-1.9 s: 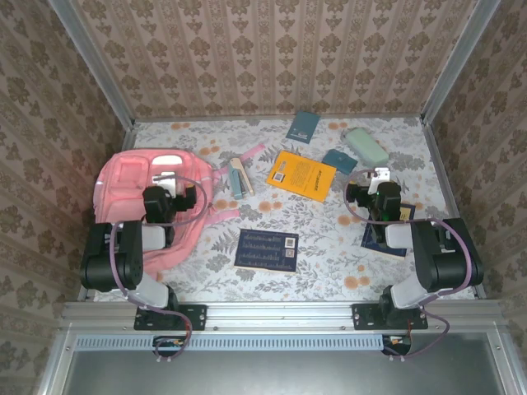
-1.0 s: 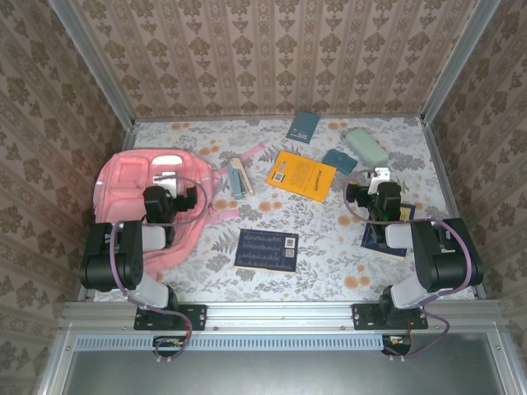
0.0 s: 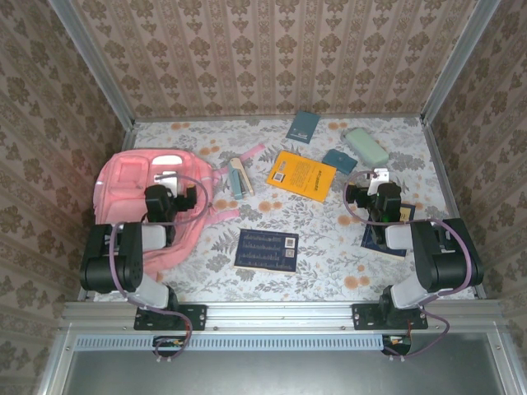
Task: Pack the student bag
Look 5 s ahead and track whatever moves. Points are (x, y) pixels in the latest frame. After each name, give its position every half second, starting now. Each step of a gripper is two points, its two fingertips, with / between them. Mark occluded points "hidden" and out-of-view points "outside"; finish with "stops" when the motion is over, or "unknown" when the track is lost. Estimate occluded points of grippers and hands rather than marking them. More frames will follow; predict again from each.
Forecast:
pink backpack: (152, 210) (152, 210) (152, 210) (152, 210) (152, 210) (168, 206) (179, 200) (191, 195) (200, 191) (199, 190) (193, 183)
yellow book: (301, 175) (301, 175) (301, 175) (301, 175) (301, 175) (301, 175) (309, 176) (317, 176) (323, 176) stops
blue and cream stapler: (240, 179) (240, 179) (240, 179) (240, 179) (240, 179) (242, 179) (254, 180) (266, 181) (276, 182) stops
robot's left gripper: (160, 186)/(189, 186) (147, 167)/(176, 160) (183, 216)/(206, 213) (190, 198)/(211, 199) (202, 181)/(217, 184) (226, 184)/(226, 184) (252, 187)/(259, 191) (220, 209)/(235, 210) (224, 247)/(237, 243) (219, 252)/(228, 248) (196, 245)/(203, 241)
robot's right gripper: (351, 182)/(379, 182) (367, 152)/(397, 160) (330, 172)/(358, 175) (307, 193)/(335, 191) (294, 205)/(322, 201) (297, 204)/(326, 200) (295, 209)/(323, 205) (274, 202)/(295, 197) (254, 181)/(268, 181) (256, 181)/(266, 182) (255, 184)/(255, 184)

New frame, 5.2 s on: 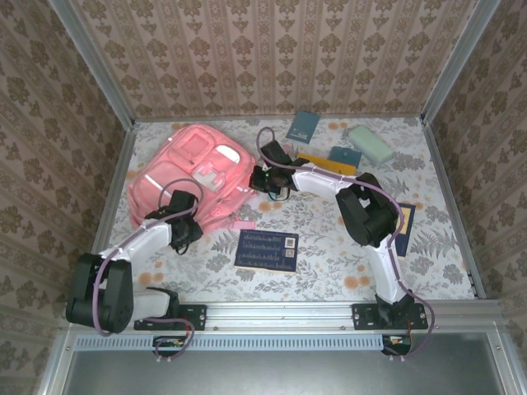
robot's left gripper: (185, 239)/(192, 235) (206, 220)/(217, 217) (213, 229)/(223, 227) (214, 219)/(221, 218) (211, 215)/(211, 215) (189, 223)/(189, 223) (191, 228)/(200, 224) (195, 228)/(206, 222) (204, 223)/(215, 218) (212, 211)/(225, 207) (211, 208)/(220, 204)
robot's right gripper: (252, 185)/(253, 185) (245, 182)/(245, 182) (242, 184)/(243, 184) (242, 181)/(242, 181) (243, 181)/(243, 181) (250, 178)/(250, 179) (251, 178)/(261, 184) (241, 196)/(253, 201) (235, 197)/(235, 197) (226, 190)/(226, 190) (224, 186)/(224, 186)

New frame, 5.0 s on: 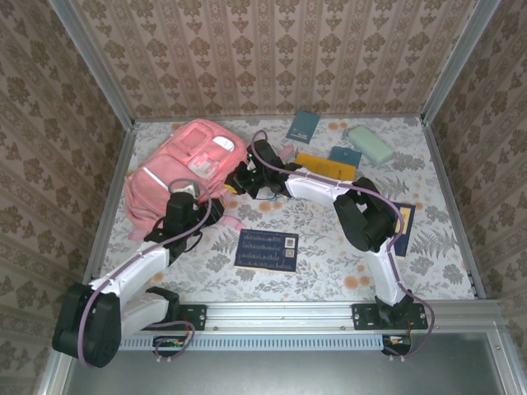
pink backpack: (184, 174) (182, 174) (180, 174) (180, 174) (182, 174) (182, 174) (178, 174) stops
robot's left gripper: (211, 208)/(220, 204) (214, 211)/(223, 209) (209, 208)/(216, 207) (206, 202)/(206, 202) (189, 210)/(190, 210) (196, 214)/(205, 210) (195, 202)/(205, 197) (193, 193)/(199, 187) (195, 189)/(200, 185) stops
robot's right gripper: (224, 186)/(224, 186) (221, 184)/(222, 184) (219, 184)/(219, 184) (218, 183)/(219, 184) (224, 182)/(224, 183) (219, 178)/(219, 178) (206, 175)/(207, 175) (205, 172)/(205, 172) stops

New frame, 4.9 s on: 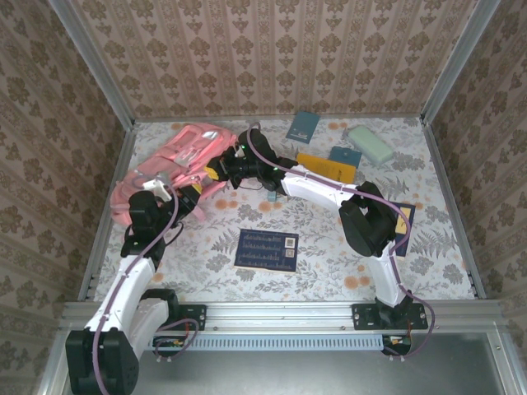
pink backpack: (174, 173) (176, 174) (181, 174) (182, 174) (183, 174) stops
robot's left gripper: (197, 187)/(197, 187) (190, 196)/(190, 195) (182, 201)/(182, 201) (185, 198)/(192, 192) (192, 195)/(197, 189) (190, 201)/(196, 195) (195, 203)/(200, 197) (198, 197)/(203, 193) (202, 198)/(207, 195) (206, 197)/(206, 197) (196, 203)/(196, 203)
robot's right gripper: (204, 170)/(204, 171) (212, 177)/(212, 178) (218, 177)/(218, 177) stops

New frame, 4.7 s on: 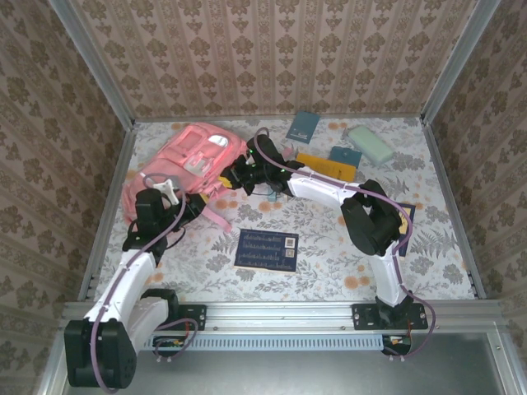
pink backpack: (184, 174) (188, 174) (194, 175) (203, 176) (210, 179) (210, 180) (216, 180) (224, 179) (230, 177) (236, 176) (239, 176)
yellow book: (323, 176) (323, 176) (323, 176) (323, 176) (323, 176) (323, 176) (323, 176) (327, 177) (332, 177) (336, 178) (338, 179)
blue and cream stapler: (276, 182) (276, 182) (276, 182) (276, 182) hidden hidden hidden hidden hidden (303, 160) (303, 159)
robot's left gripper: (204, 198)/(205, 198) (191, 210)/(191, 210) (179, 218)/(179, 218) (200, 214)/(200, 213) (226, 217)/(226, 217) (228, 219)/(228, 219) (212, 223)/(212, 223) (188, 223)/(188, 223) (216, 218)/(216, 218) (250, 226)/(250, 226) (255, 228)/(255, 228)
robot's right gripper: (219, 179)/(219, 180) (225, 178)/(225, 179) (236, 178)/(236, 179) (251, 171)/(261, 182) (239, 197)/(246, 203) (234, 201)/(241, 207) (245, 200)/(245, 200) (265, 187)/(266, 189) (260, 189)/(271, 196) (265, 216)/(275, 224) (265, 224)/(267, 226)

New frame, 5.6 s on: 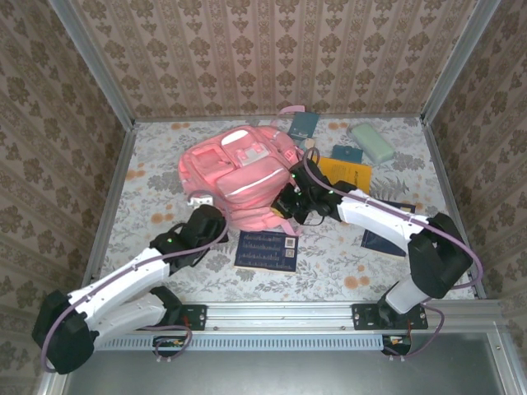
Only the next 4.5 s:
navy book with QR codes: (267, 250) (267, 250) (267, 250) (267, 250) (272, 250) (293, 248) (298, 249) stops
robot's left gripper: (219, 221)/(219, 221) (195, 208)/(195, 208) (185, 211)/(197, 206) (195, 218)/(212, 213) (210, 219)/(228, 216) (240, 220)/(255, 220) (271, 234)/(284, 236) (274, 242)/(287, 244) (277, 244)/(289, 245) (298, 242)/(303, 242)
robot's right gripper: (274, 208)/(274, 208) (274, 206)/(274, 207) (268, 208)/(273, 212) (275, 222)/(285, 225) (280, 263)/(285, 263) (314, 242)/(320, 243) (318, 258)/(328, 263) (316, 258)/(326, 264) (311, 255)/(316, 258) (312, 255)/(316, 258)

